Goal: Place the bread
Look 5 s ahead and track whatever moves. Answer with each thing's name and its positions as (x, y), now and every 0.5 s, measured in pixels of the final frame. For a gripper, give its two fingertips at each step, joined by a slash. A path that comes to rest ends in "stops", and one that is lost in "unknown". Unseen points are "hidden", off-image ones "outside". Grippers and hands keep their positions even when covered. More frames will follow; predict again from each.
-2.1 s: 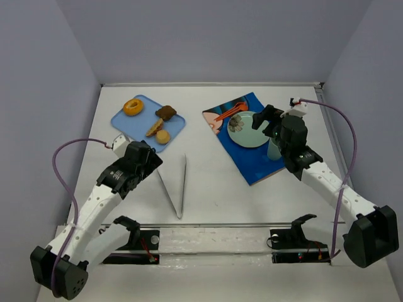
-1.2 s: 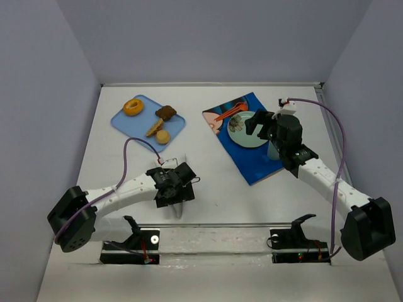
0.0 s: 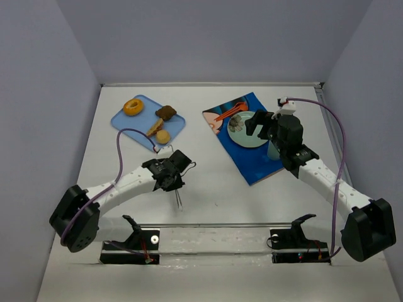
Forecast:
metal tongs: (174, 178) (174, 145) (168, 130) (164, 129) (164, 134) (162, 131) (164, 117) hidden (245, 129) (243, 127) (216, 126)
seeded bread slice: (154, 128) (154, 128) hidden hidden hidden hidden hidden hidden hidden hidden (249, 119)
robot's left gripper: (175, 186)/(177, 185) (175, 146)/(180, 144) (167, 142)/(179, 138) (160, 136)/(173, 133) (160, 141)/(170, 140) (156, 139)/(163, 139) (167, 121)/(173, 120) (231, 116)/(237, 117) (240, 132)/(249, 135) (243, 127)/(254, 131) (196, 133)/(209, 133)
robot's right gripper: (246, 121)/(266, 122) (245, 122)/(265, 122) (243, 123)/(264, 123) (243, 124)/(263, 124) (244, 124)/(264, 124) (245, 124)/(265, 125) (250, 121)/(271, 124) (283, 120)/(302, 132) (288, 121)/(306, 135) (287, 121)/(306, 135) (284, 123)/(303, 136)

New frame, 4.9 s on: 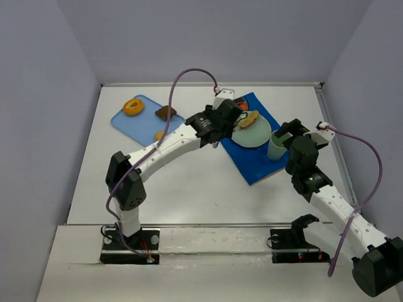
metal tongs: (224, 123) (164, 145) (162, 145) (163, 145) (184, 143) (208, 140) (232, 138) (229, 131) (202, 115) (173, 114) (170, 116)
round golden bun: (162, 137) hidden hidden hidden hidden hidden (242, 133) stops
robot's left gripper: (212, 127)/(225, 129) (158, 155)/(171, 151) (156, 154)/(168, 149) (159, 152)/(169, 149) (166, 146)/(169, 145) (209, 134)/(213, 134) (229, 143)/(237, 145) (224, 139)/(237, 142) (184, 119)/(199, 116) (166, 126)/(179, 121) (167, 127)/(180, 123)
robot's right gripper: (285, 122)/(304, 136) (282, 123)/(301, 136) (279, 123)/(298, 135) stops

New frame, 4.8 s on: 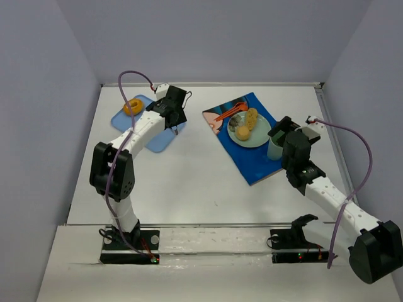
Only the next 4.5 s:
metal tongs: (171, 116) (170, 117) (183, 116) (216, 118) (236, 123) (237, 124) (234, 117) (207, 137) (188, 168) (185, 180)
robot's left gripper: (165, 125)/(179, 120) (168, 127)/(177, 124) (170, 120)/(179, 118) (223, 120)/(232, 122) (232, 129)/(242, 131) (230, 129)/(243, 133) (230, 123)/(242, 126) (201, 138)/(214, 140) (181, 178)/(191, 176) (179, 179)/(199, 173)

